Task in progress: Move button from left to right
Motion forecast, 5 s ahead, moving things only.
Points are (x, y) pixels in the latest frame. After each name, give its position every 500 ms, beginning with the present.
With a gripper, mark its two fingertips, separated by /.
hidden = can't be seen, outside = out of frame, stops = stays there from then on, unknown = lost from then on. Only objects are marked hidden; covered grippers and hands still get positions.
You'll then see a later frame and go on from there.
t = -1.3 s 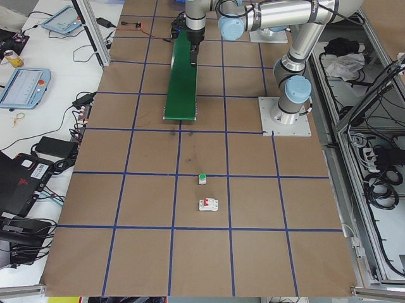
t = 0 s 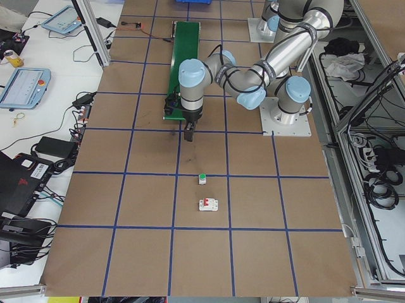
white push button with green cap: (202, 179) (202, 179) (202, 179) (202, 179) (202, 179) (202, 176) (192, 149) (182, 122) (178, 110) (175, 106) (174, 103)
robot's left gripper: (190, 140)/(195, 123) (197, 173)/(199, 155) (202, 189)/(202, 171) (203, 189)/(201, 171) (205, 185)/(203, 173) (205, 180)/(205, 180) (200, 172)/(200, 172) (186, 129)/(186, 129) (176, 98)/(176, 98) (175, 101)/(175, 101) (176, 107)/(176, 107)

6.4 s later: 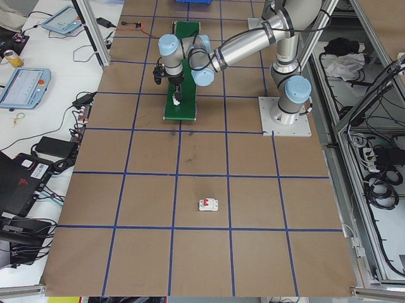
white push button with green cap: (176, 99) (177, 90) (178, 82) (179, 75) (179, 67) (180, 60) (181, 54) hidden hidden hidden hidden
robot's left gripper: (185, 86)/(184, 73) (195, 73)/(193, 60) (194, 70)/(193, 57) (193, 72)/(192, 60) (193, 74)/(191, 61) (191, 74)/(191, 61) (190, 74)/(190, 62) (188, 74)/(188, 62) stops
robot's right gripper: outside outside (194, 4)/outside (187, 14)/(185, 6) (187, 20)/(187, 13) (185, 22)/(186, 16) (184, 22)/(186, 17) (181, 25)/(184, 21) (180, 30)/(183, 26) (182, 37)/(183, 35) (185, 35)/(185, 33)

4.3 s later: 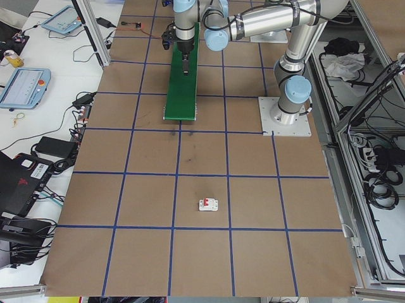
robot's right gripper: (180, 35)/(182, 32) (185, 37)/(185, 35) (181, 22)/(181, 20) outside outside outside outside outside outside outside outside

